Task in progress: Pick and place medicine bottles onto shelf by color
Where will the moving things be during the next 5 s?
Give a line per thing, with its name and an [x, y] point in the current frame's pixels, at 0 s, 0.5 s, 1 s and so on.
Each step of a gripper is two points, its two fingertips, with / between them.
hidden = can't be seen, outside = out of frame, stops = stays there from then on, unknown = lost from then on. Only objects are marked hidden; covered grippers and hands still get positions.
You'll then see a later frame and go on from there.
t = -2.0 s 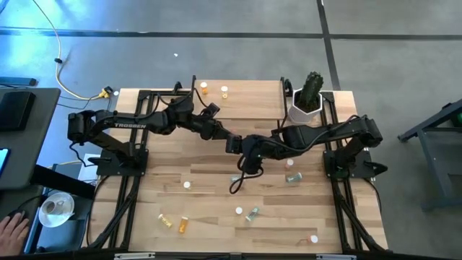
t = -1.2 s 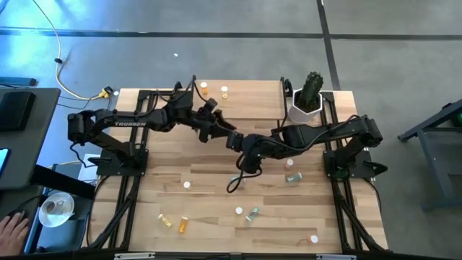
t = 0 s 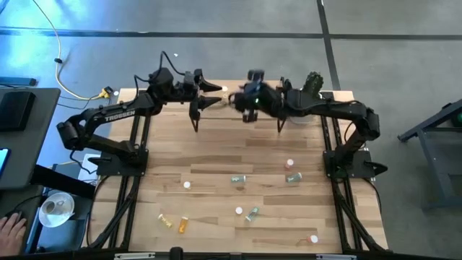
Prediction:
pink medicine bottle with white cap: [227, 101] hidden [253, 69] [254, 84] [256, 89] [248, 88] [243, 87] stops
robot's right gripper: [240, 91]/[241, 86] [245, 64]/[248, 60] [249, 67]/[252, 64] [249, 88]/[251, 85] [252, 88]/[255, 84] [244, 86]/[246, 83] [238, 85]/[241, 82] [240, 84]/[243, 82] [240, 85]/[243, 83] stops

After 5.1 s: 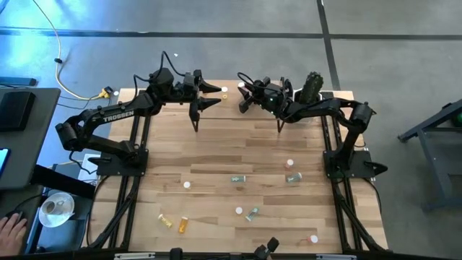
robot's left gripper: [221, 90]/[221, 99] [221, 90]/[221, 99] [221, 90]/[221, 99] [220, 89]/[220, 98] [212, 86]/[213, 95] [207, 87]/[208, 95] stops
robot's right gripper: [238, 88]/[241, 85] [238, 89]/[242, 85] [238, 89]/[242, 85] [240, 85]/[244, 80] [244, 69]/[249, 64] [241, 64]/[246, 56] [241, 82]/[246, 75] [240, 89]/[244, 83] [241, 91]/[245, 85] stops

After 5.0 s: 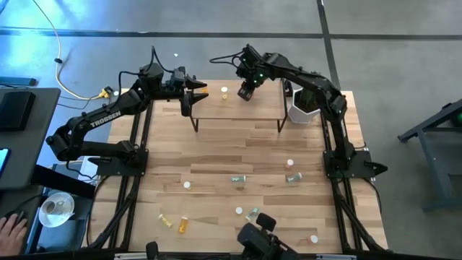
pink medicine bottle with white cap: hidden hidden [237, 75] [222, 83] [216, 91] [215, 92] [215, 92] [215, 92] [219, 92] [224, 98] [228, 108]
robot's left gripper: [207, 86]/[208, 94] [207, 86]/[208, 94] [211, 92]/[212, 102] [220, 93]/[221, 103] [222, 90]/[223, 101] [223, 88]/[224, 100] [223, 90]/[224, 96] [223, 90]/[224, 96] [225, 90]/[226, 96] [229, 96]/[230, 101] [228, 110]/[229, 114]
robot's right gripper: [244, 89]/[246, 86] [244, 80]/[245, 77] [234, 75]/[235, 72] [222, 86]/[221, 82] [218, 94]/[217, 90] [217, 94]/[215, 90] [217, 94]/[215, 89] [217, 94]/[215, 89] [220, 97]/[218, 88] [236, 96]/[236, 88] [237, 103]/[236, 94]

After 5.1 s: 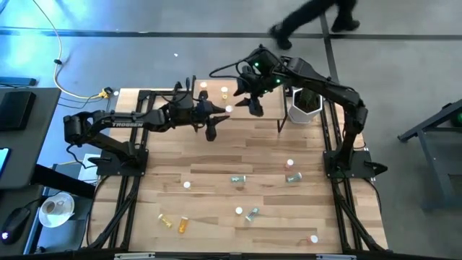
pink medicine bottle with white cap: [229, 110] [230, 110] [232, 108] [232, 107] [232, 106] [232, 105] [243, 92] [252, 79] [248, 85] [247, 87] [247, 89]
robot's left gripper: [228, 112]/[229, 116] [229, 112]/[231, 116] [230, 111]/[231, 115] [230, 109]/[231, 114] [230, 109]/[231, 113] [230, 108]/[231, 113] [228, 101]/[232, 111] [219, 94]/[223, 103] [215, 93]/[219, 103] stops
robot's right gripper: [236, 107]/[234, 98] [232, 115]/[229, 106] [231, 113]/[229, 103] [229, 113]/[227, 104] [229, 111]/[228, 106] [229, 110]/[228, 104] [236, 97]/[235, 92] [252, 81]/[252, 76] [246, 86]/[246, 82] [242, 87]/[243, 83] [244, 90]/[245, 86]

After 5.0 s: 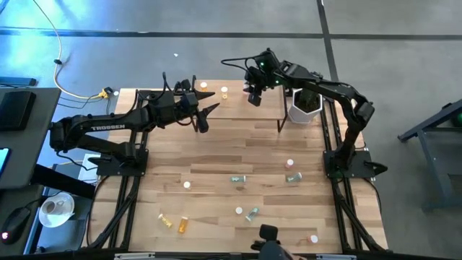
robot's left gripper: [215, 94]/[219, 103] [215, 94]/[219, 103] [215, 95]/[219, 104] [203, 85]/[209, 93] [190, 76]/[197, 84] [187, 74]/[194, 82] [188, 75]/[195, 82] [188, 75]/[195, 82] [193, 83]/[199, 91] [199, 92]/[203, 101] [201, 96]/[205, 105]
robot's right gripper: [244, 90]/[245, 86] [245, 91]/[246, 86] [243, 86]/[244, 79] [233, 98]/[233, 91] [223, 108]/[224, 100] [223, 106]/[224, 99] [223, 102]/[224, 95] [222, 102]/[223, 95] [231, 107]/[231, 99] [248, 114]/[249, 107] [263, 138]/[265, 131]

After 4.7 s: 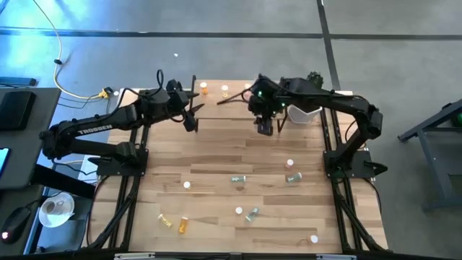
green medicine bottle with white cap: [238, 178] [238, 178] [238, 178] [238, 178] [238, 178] [239, 178] [239, 178] [240, 178] [240, 178] [237, 178] [244, 170]
robot's left gripper: [200, 95]/[204, 104] [201, 97]/[205, 106] [205, 111]/[208, 119] [210, 128]/[213, 137] [215, 149]/[216, 158] [229, 163]/[229, 173] [235, 171]/[235, 180] [237, 174]/[236, 183] [237, 175]/[237, 183] [237, 176]/[237, 181] [242, 170]/[242, 174]
robot's right gripper: [254, 125]/[255, 118] [264, 145]/[265, 139] [262, 173]/[261, 165] [259, 194]/[256, 187] [251, 188]/[249, 180] [252, 179]/[251, 171] [253, 179]/[252, 171] [253, 179]/[252, 171] [253, 179]/[252, 171] [252, 172]/[252, 164] [258, 160]/[260, 152]

